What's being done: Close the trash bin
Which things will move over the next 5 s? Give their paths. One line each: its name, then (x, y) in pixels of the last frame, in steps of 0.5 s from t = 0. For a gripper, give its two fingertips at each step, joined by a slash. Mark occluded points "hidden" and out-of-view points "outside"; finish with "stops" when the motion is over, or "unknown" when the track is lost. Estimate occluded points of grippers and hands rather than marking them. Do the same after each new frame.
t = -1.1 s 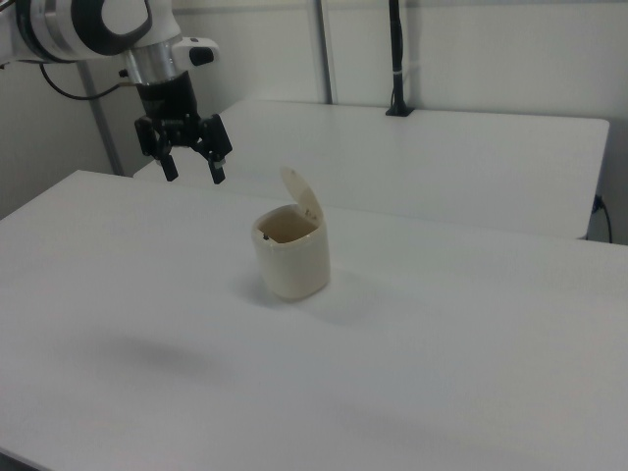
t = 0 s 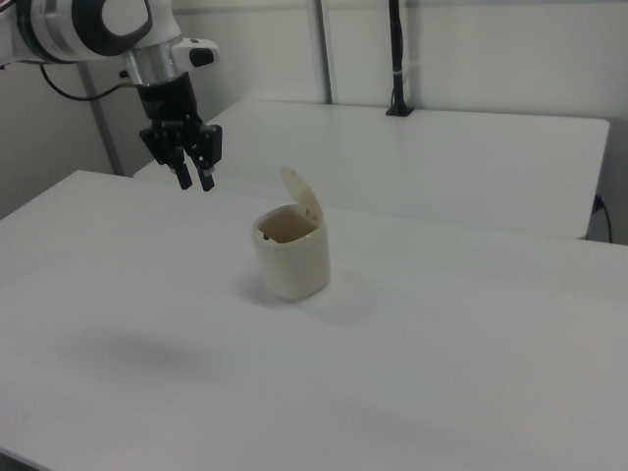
cream trash bin lid: (301, 194) (301, 194) (301, 194) (301, 194) (300, 195) (298, 198) (295, 200) (293, 208) (290, 215) (287, 223) (287, 223)
gripper: (210, 188)/(189, 187) (200, 190)/(200, 190) (233, 167)/(233, 167) (284, 146)/(283, 146) (314, 146)/(314, 146) (306, 153)/(306, 153) (294, 184)/(294, 184) (275, 204)/(275, 204) (270, 218)/(270, 218) (271, 229)/(271, 229) (267, 219)/(267, 219)

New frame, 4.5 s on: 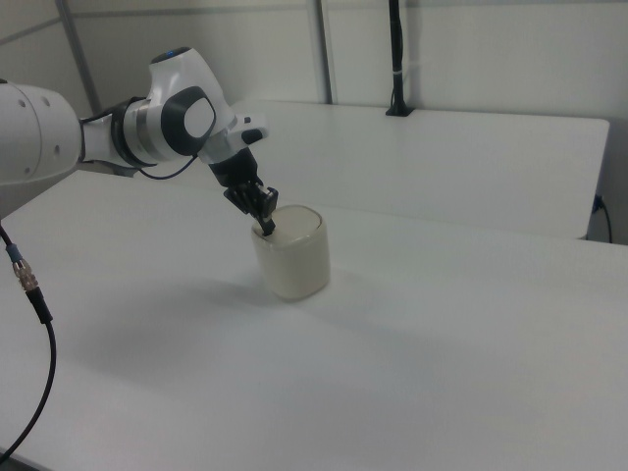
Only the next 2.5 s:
gripper: (271, 229)/(271, 229) (268, 220)/(268, 220) (212, 191)/(212, 191) (186, 184)/(185, 184) (202, 189)/(185, 186) (218, 184)/(176, 179)

